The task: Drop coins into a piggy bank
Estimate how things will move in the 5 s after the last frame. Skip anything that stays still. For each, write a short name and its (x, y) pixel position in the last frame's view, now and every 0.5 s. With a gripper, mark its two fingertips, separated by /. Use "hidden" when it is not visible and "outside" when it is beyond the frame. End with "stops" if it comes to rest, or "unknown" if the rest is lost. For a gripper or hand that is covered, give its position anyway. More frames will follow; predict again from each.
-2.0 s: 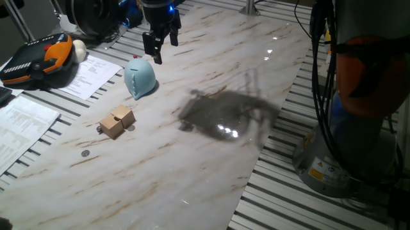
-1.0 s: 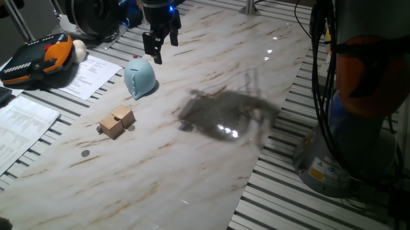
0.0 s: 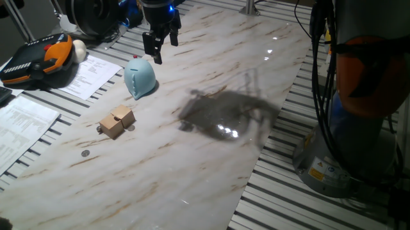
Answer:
gripper: (158, 62)/(173, 45) (161, 62)/(171, 49) (160, 63)/(165, 57) (154, 68)/(154, 68) (145, 82)/(145, 82) (142, 89)/(142, 89) (141, 94)/(141, 94) (140, 103)/(140, 103) stops

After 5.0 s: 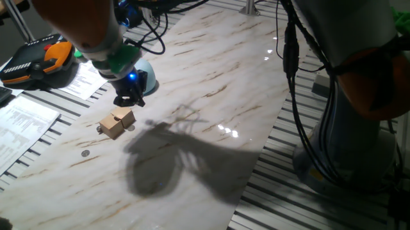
gripper: (140, 103)/(140, 103) (132, 106)/(132, 106) (123, 116)/(123, 116) (117, 120)/(117, 120) (114, 120)/(114, 120) (115, 119)/(115, 119) (115, 119)/(115, 119) (115, 119)/(115, 119) (115, 119)/(115, 119) (111, 116)/(111, 116) (108, 115)/(108, 115)

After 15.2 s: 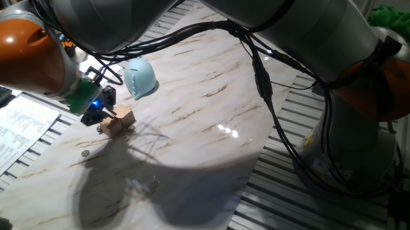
small silver coin: (116, 119) (116, 119) (116, 119) (116, 118) (116, 118) (116, 118) (115, 112) (115, 109) (115, 108) stops
gripper: (108, 115)/(110, 112) (109, 115)/(111, 112) (109, 115)/(111, 113) (109, 116)/(111, 113) (109, 116)/(111, 114) (109, 114)/(110, 113) (109, 108)/(109, 108) (109, 105)/(110, 105) (110, 104)/(110, 103) (110, 102)/(111, 102) (112, 101)/(112, 100)

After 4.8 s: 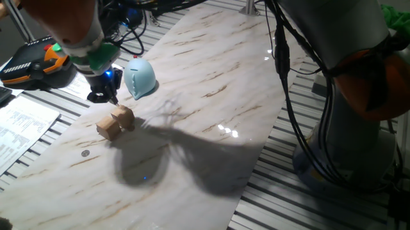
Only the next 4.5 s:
small silver coin: (117, 105) (116, 105) (115, 106) (114, 106) (114, 106) (114, 106) (114, 106) (114, 106) (114, 101) (114, 95)
gripper: (111, 101)/(112, 101) (112, 101)/(112, 101) (110, 102)/(110, 102) (109, 102)/(109, 102) (109, 102)/(110, 102) (109, 102)/(109, 102) (109, 102)/(110, 102) (109, 102)/(109, 102) (109, 100)/(109, 100) (110, 86)/(111, 86)

